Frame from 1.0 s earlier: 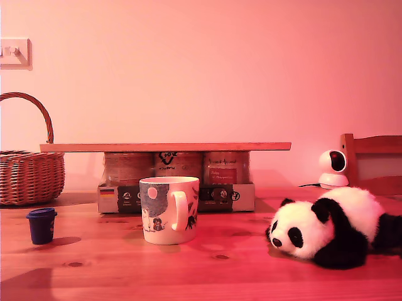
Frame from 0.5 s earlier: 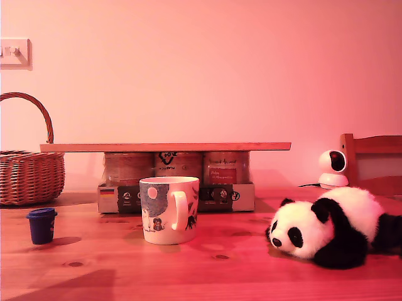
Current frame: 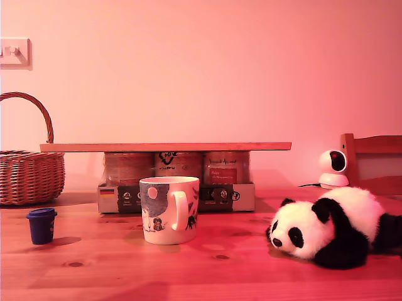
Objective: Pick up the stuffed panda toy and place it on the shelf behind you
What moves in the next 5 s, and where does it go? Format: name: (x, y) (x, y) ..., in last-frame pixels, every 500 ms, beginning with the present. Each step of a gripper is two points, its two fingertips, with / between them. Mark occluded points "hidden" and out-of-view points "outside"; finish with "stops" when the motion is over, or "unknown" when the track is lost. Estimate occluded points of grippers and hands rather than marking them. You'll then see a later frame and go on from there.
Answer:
stuffed panda toy: (336, 228) (336, 228) (336, 228) (336, 228) (336, 228) (336, 228) (336, 228) (336, 228) (336, 228) (332, 227) (321, 214)
black robot gripper: outside outside outside outside outside (353, 101)/(367, 109) (338, 171)/(351, 184) (316, 198)/(337, 220) (317, 211)/(339, 233) (322, 217)/(329, 227) (311, 206)/(315, 212)

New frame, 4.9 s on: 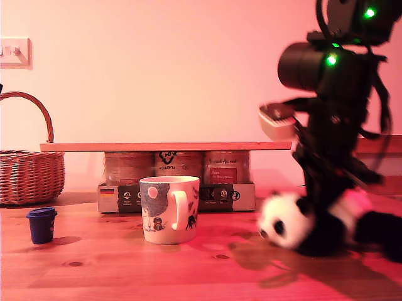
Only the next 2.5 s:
stuffed panda toy: (327, 222) (298, 181) (245, 99) (222, 63) (211, 78) (221, 100)
black robot gripper: (317, 214)/(321, 221) (288, 172)/(291, 177) (242, 88)/(245, 92) (221, 56)/(224, 59) (214, 70)/(217, 72) (219, 89)/(223, 92)

